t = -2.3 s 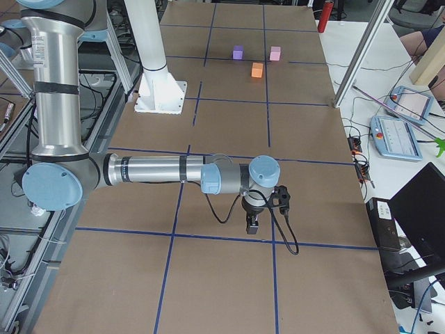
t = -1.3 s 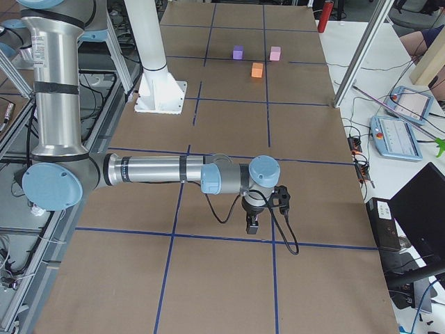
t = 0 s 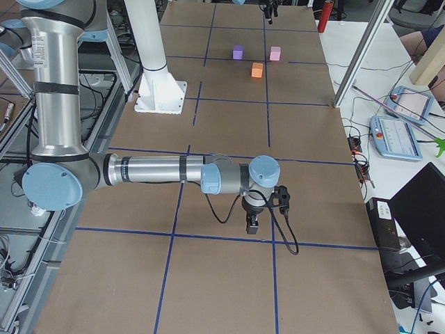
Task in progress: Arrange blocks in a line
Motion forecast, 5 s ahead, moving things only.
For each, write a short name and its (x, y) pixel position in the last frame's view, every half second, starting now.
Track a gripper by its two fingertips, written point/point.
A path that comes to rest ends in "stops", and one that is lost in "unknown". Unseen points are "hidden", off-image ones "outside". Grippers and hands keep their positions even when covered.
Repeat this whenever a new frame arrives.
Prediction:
orange block: (257, 70) (257, 70) (257, 70) (257, 70) (257, 70) (257, 70) (258, 70) (259, 69) (263, 57) (260, 54) (257, 53)
robot's left gripper: (272, 19)/(267, 25) (265, 48)/(261, 54) (259, 59)/(254, 66) (258, 60)/(254, 68) (258, 62)/(255, 70) (258, 64)/(255, 72) (255, 67)/(252, 74) (256, 67)/(254, 72) (260, 55)/(259, 60) (257, 48)/(256, 52) (253, 50)/(252, 54)

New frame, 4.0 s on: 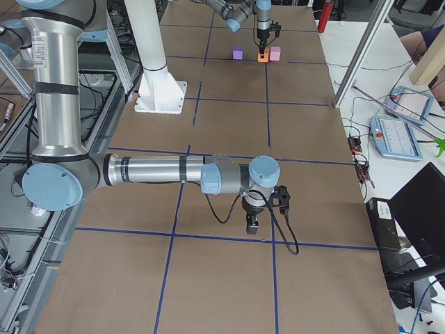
robot's left gripper: (260, 54)/(259, 59) (257, 48)/(255, 52) (253, 50)/(251, 54) (252, 50)/(251, 55) (252, 51)/(251, 55) (252, 52)/(251, 56) (252, 50)/(251, 57) (256, 47)/(254, 53) (263, 32)/(262, 39) (269, 17)/(268, 24) (270, 1)/(267, 8)

